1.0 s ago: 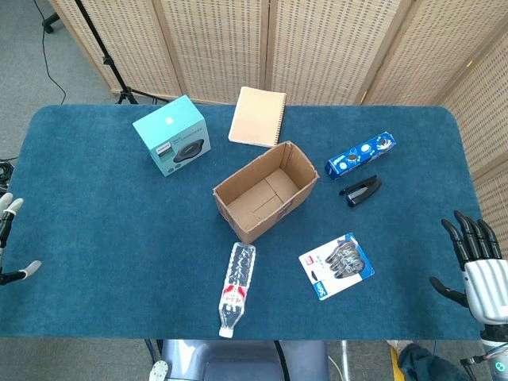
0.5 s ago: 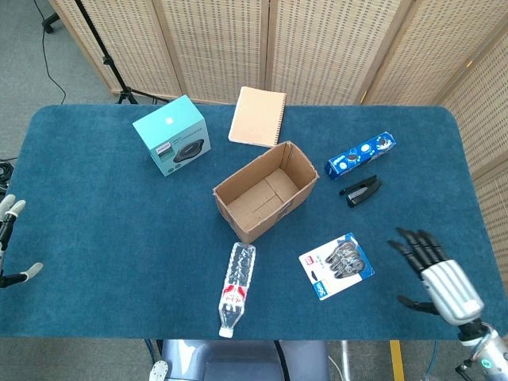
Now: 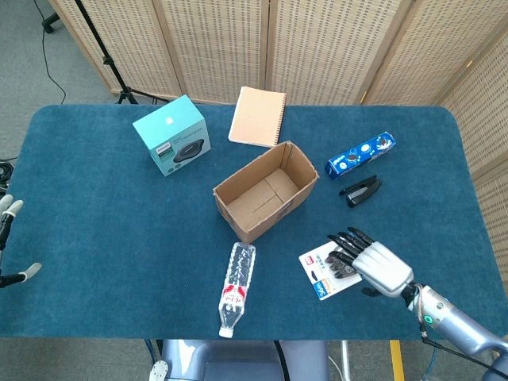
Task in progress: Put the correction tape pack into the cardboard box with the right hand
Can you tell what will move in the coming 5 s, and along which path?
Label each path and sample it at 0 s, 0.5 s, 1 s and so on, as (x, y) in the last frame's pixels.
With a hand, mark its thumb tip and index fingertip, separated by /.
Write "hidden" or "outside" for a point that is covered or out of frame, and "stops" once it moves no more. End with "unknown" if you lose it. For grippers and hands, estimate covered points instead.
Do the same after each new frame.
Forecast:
correction tape pack: (337, 266) (337, 266) (337, 266) (337, 267) (359, 263) (386, 235) (322, 187) (271, 174) (256, 159) (254, 181) (278, 200)
right robot hand: (363, 291)/(330, 253) (358, 277)/(327, 241) (360, 279)/(331, 242) (357, 276)/(331, 244) (380, 272)/(359, 237) (402, 250)/(388, 210) (333, 214)/(327, 165) (278, 203)/(277, 156) (261, 188)/(266, 145) (263, 199)/(271, 139) (272, 193)/(281, 135)

